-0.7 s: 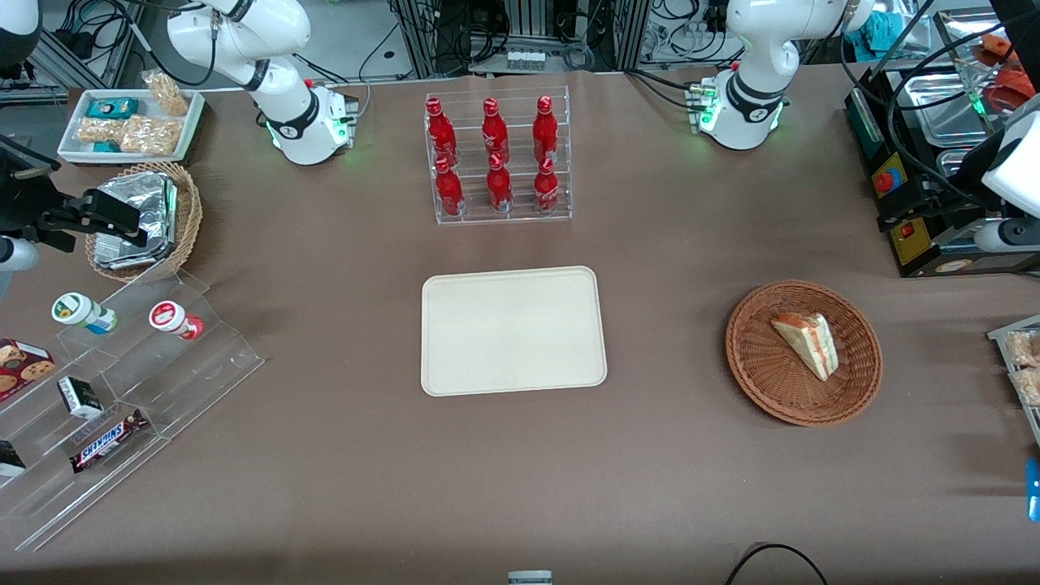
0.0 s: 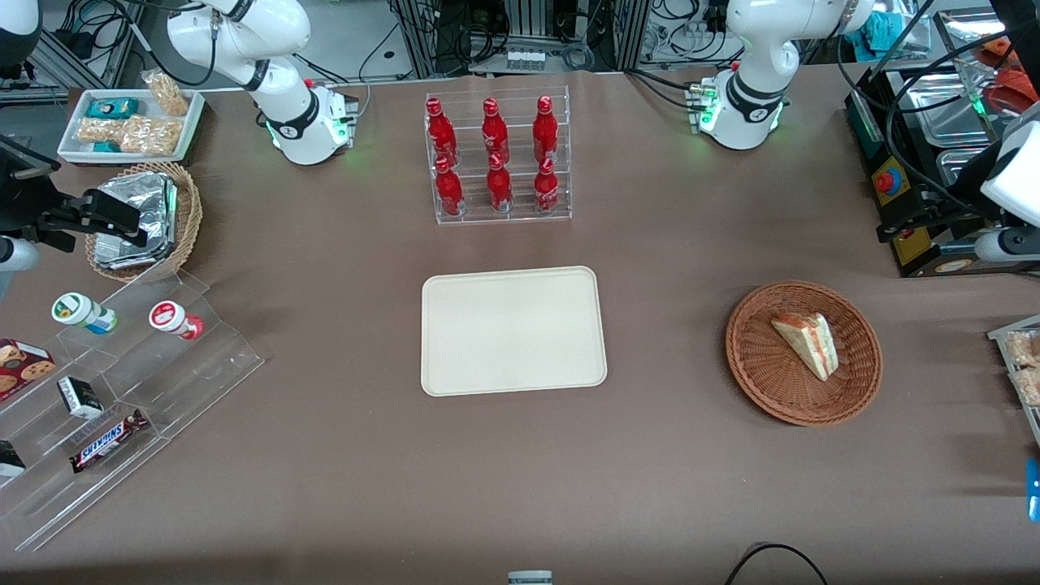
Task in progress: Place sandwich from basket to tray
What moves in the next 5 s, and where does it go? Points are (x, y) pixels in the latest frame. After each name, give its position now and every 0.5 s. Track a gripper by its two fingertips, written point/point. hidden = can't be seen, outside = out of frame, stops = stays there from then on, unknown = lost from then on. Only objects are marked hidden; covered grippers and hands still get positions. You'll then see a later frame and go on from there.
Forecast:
wrapped triangular sandwich: (808, 343) (808, 343) (808, 343) (808, 343) (808, 343) (801, 343) (755, 344) (657, 341) (559, 339) (525, 335) (510, 330)
gripper: (883, 236)/(952, 232) (869, 246)/(934, 241) (827, 294)/(882, 290) (812, 318)/(858, 306) (802, 342)/(831, 314) (799, 337)/(813, 324) (764, 329)/(771, 327) (639, 326)/(646, 325) (547, 320)/(554, 319) (510, 319)/(517, 318) (494, 315)/(516, 312)

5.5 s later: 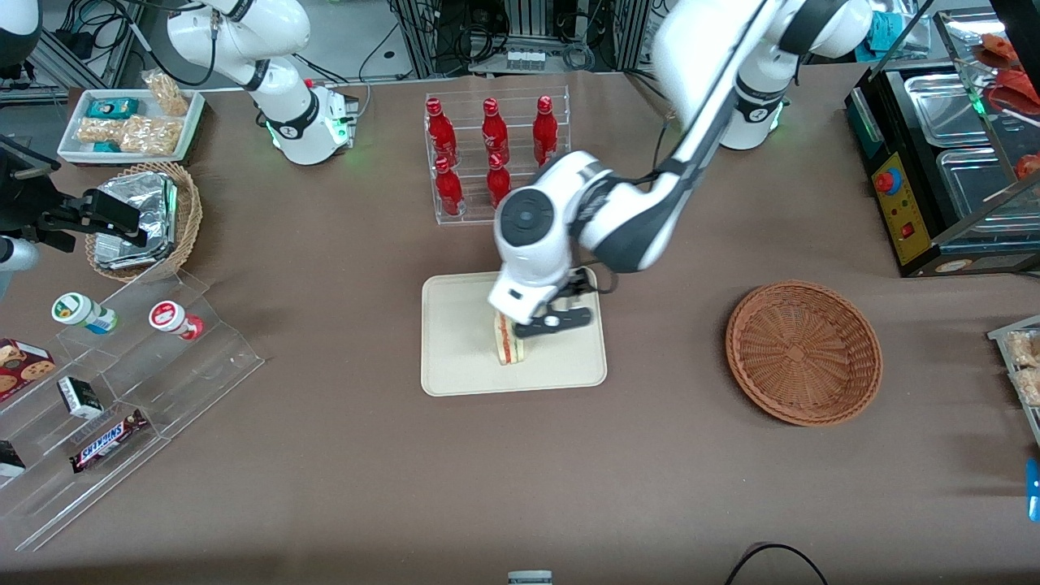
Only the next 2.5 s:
gripper: (529, 309)/(576, 298) (629, 320)/(678, 308) (714, 298)/(769, 292) (775, 261)/(834, 261) (851, 227)/(918, 228) (910, 225)/(979, 223)

